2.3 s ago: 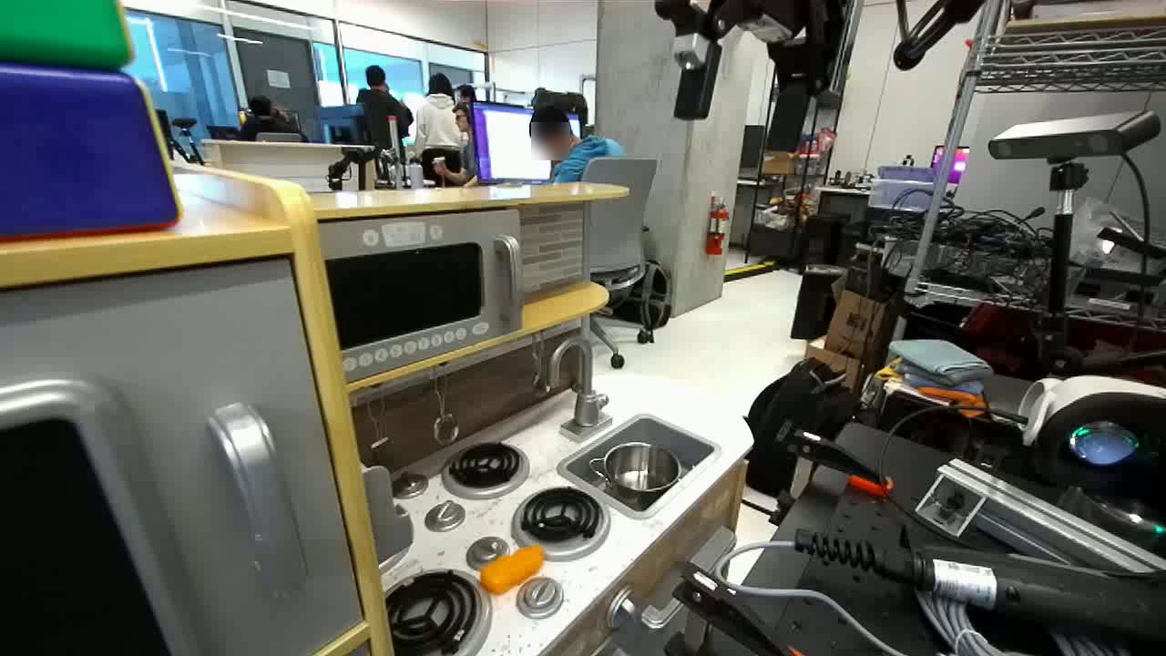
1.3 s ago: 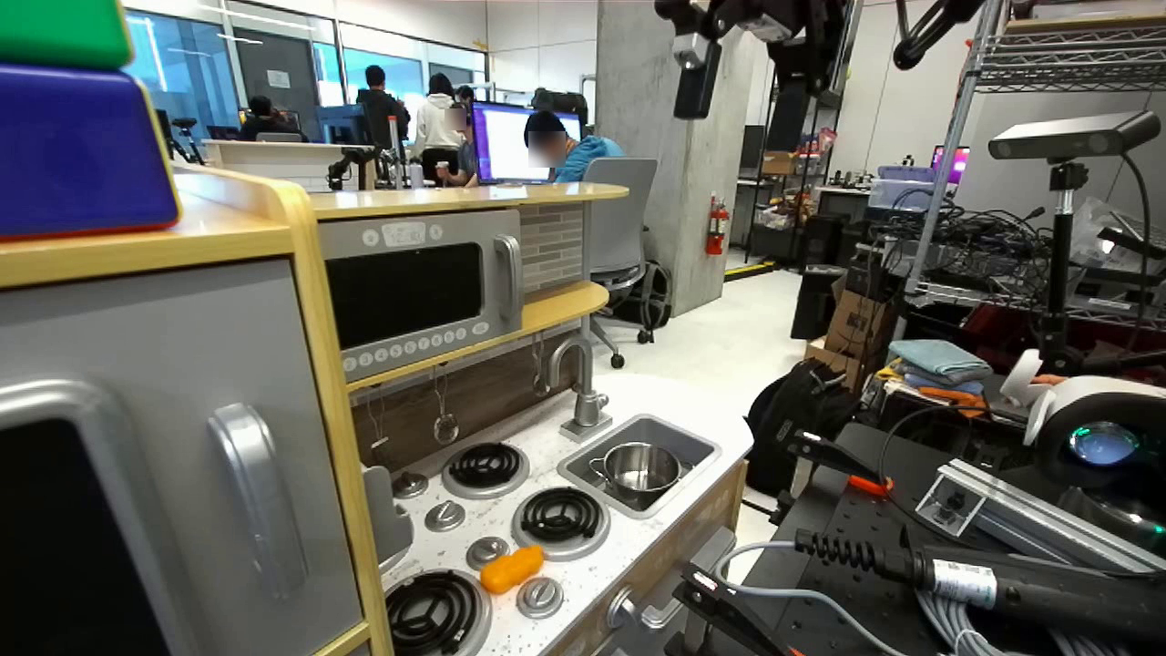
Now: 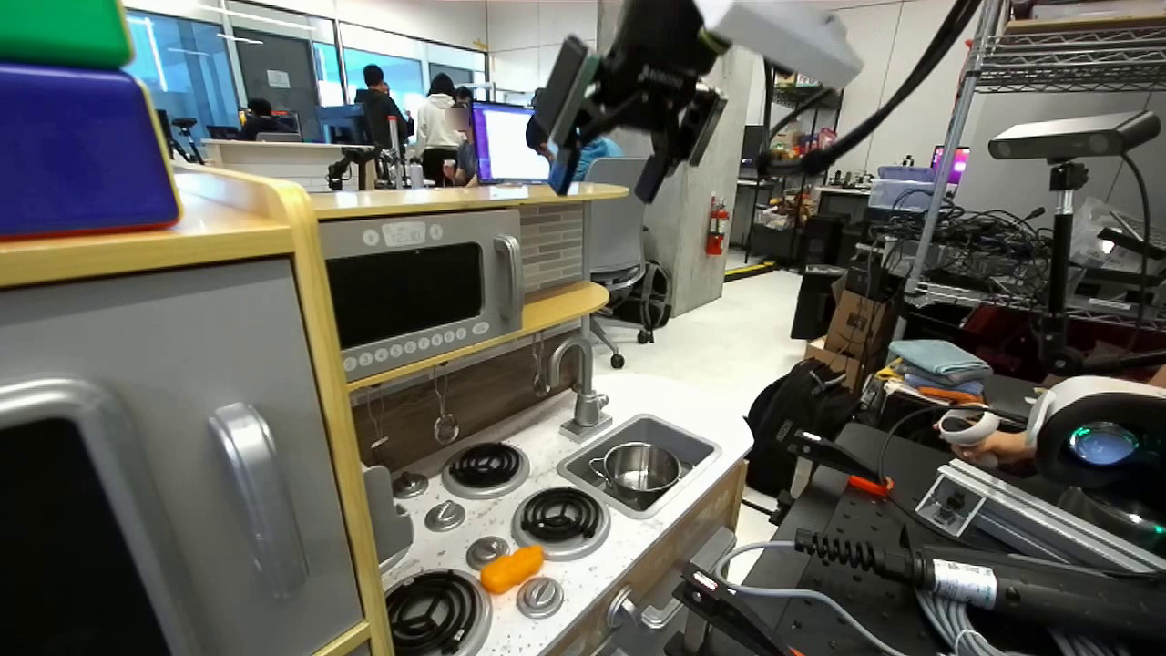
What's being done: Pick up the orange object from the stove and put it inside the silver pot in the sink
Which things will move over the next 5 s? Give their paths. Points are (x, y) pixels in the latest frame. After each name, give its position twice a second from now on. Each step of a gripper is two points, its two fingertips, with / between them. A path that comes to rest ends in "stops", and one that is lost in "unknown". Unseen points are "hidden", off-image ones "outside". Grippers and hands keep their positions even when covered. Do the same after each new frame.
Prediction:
gripper: (639, 197)/(561, 191) (672, 289)/(605, 303) (663, 309)/(597, 327) (666, 342)/(594, 357) (623, 423)/(552, 446) (594, 481)/(528, 514) (589, 478)/(533, 521) (586, 477)/(555, 531) (557, 453)/(544, 511) (568, 463)/(557, 520) (531, 463)/(546, 513)

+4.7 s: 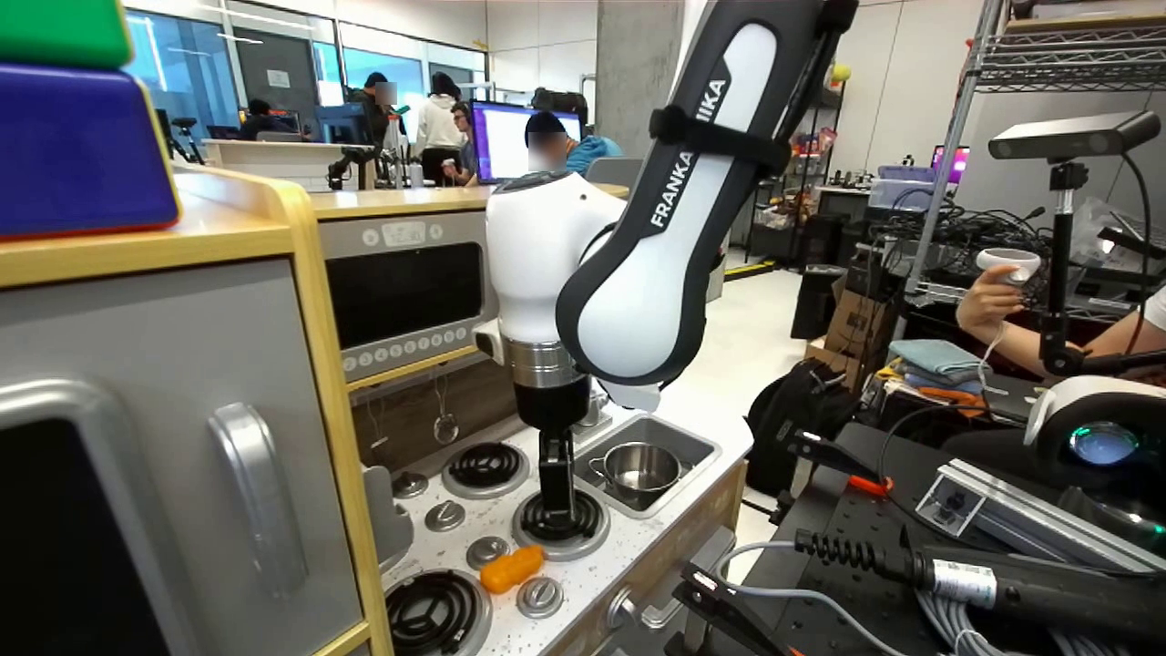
orange toy carrot: (512, 569) (512, 569) (512, 569) (512, 569) (512, 569) (511, 569) (517, 550) (528, 521) (627, 445) (664, 431) (654, 458)
gripper: (563, 461)/(562, 517) (522, 473)/(542, 522) (513, 485)/(533, 536) (515, 538)/(551, 591) (495, 525)/(529, 577) (508, 544)/(533, 587) (510, 556)/(521, 582) (529, 532)/(529, 548) (623, 454)/(621, 466) (666, 437)/(661, 446) (655, 468)/(644, 474)

